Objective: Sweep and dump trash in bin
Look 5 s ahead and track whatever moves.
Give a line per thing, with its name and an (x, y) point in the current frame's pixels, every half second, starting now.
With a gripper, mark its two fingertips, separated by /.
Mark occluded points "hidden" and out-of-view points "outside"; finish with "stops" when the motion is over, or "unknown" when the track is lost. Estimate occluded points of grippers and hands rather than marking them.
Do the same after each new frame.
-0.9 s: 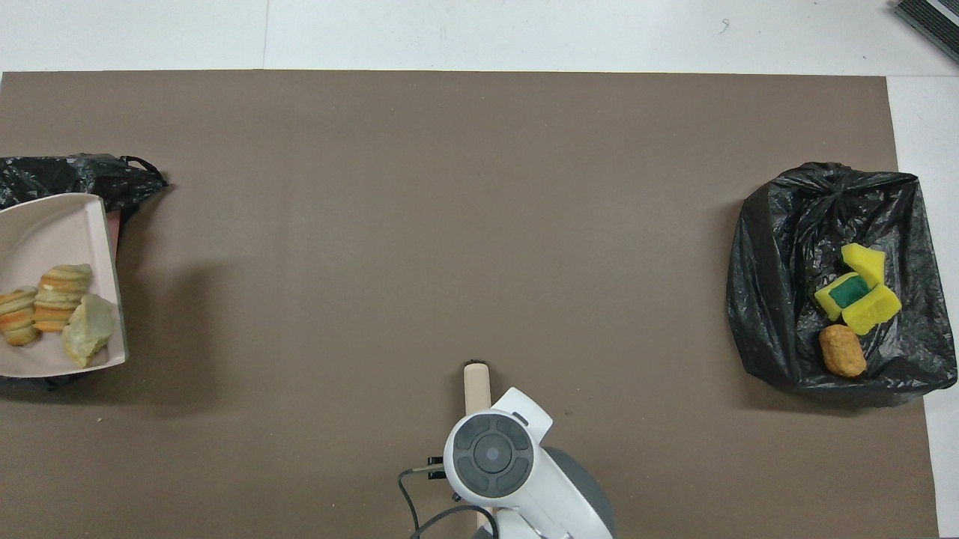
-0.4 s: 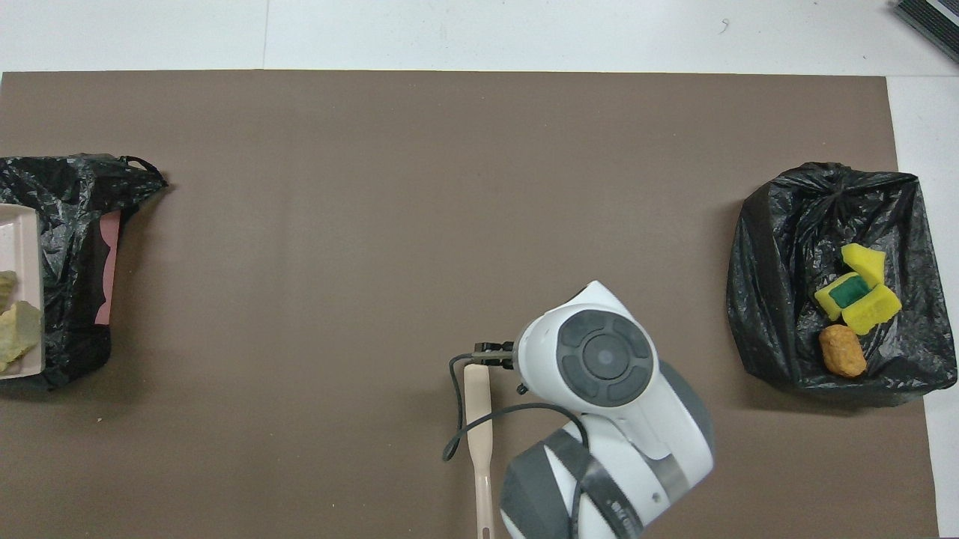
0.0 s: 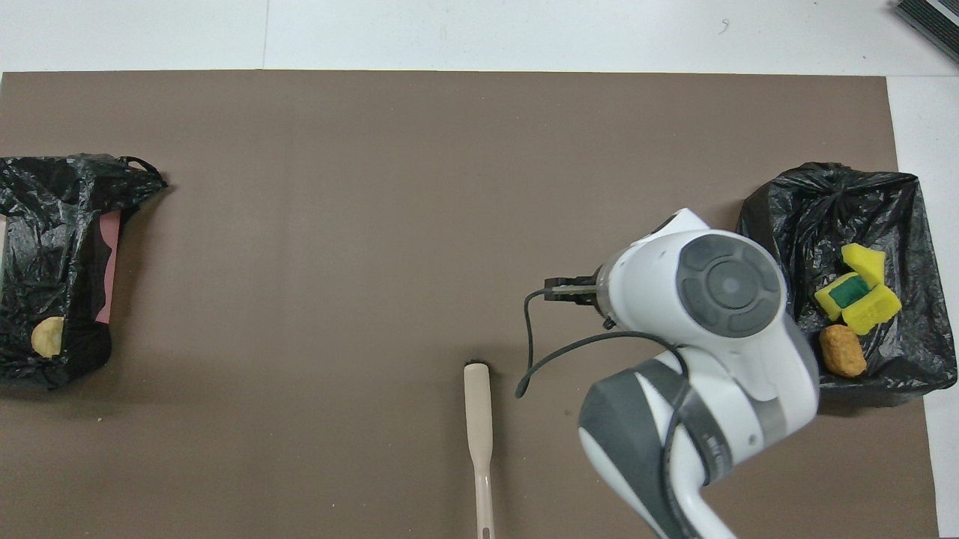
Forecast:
beige dustpan: hidden hidden hidden hidden hidden (45, 247) (132, 240) (244, 226) (360, 214) (431, 215) (451, 220)
striped bread piece: hidden (6, 292) (21, 295) (34, 298) (34, 298) (34, 298) hidden hidden hidden (34, 298) (34, 298)
robot's left gripper: outside outside outside outside outside outside (61, 322)/(31, 312) (196, 310)/(170, 304) (336, 299)/(313, 293) (437, 298)/(417, 295) (455, 283)/(436, 282)
robot's right gripper: (626, 294)/(562, 292) (778, 228)/(708, 226) (927, 227)/(842, 224) outside/(888, 261) outside/(881, 263) outside/(878, 264) outside/(878, 264) outside/(879, 264) outside/(878, 264) outside/(907, 264) outside/(907, 266)

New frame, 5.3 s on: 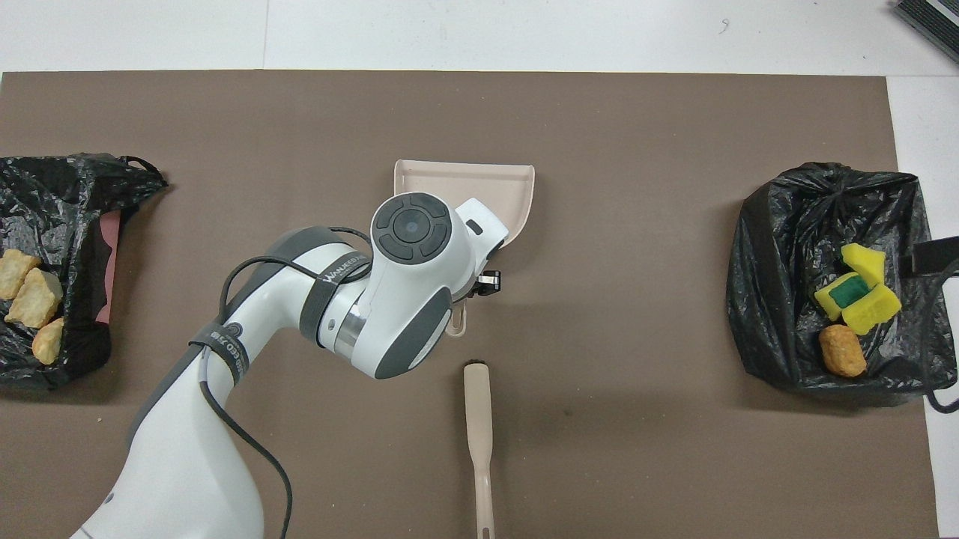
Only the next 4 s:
robot's left gripper: (469, 289)/(449, 289) (457, 261)/(401, 266) (364, 210)/(307, 226) (250, 208)/(185, 213) (171, 225)/(100, 223) (109, 242)/(30, 241) (109, 242)/(30, 242) (110, 242)/(30, 242) (100, 259)/(18, 259)
robot's right gripper: outside/(907, 267) outside/(885, 269) stops

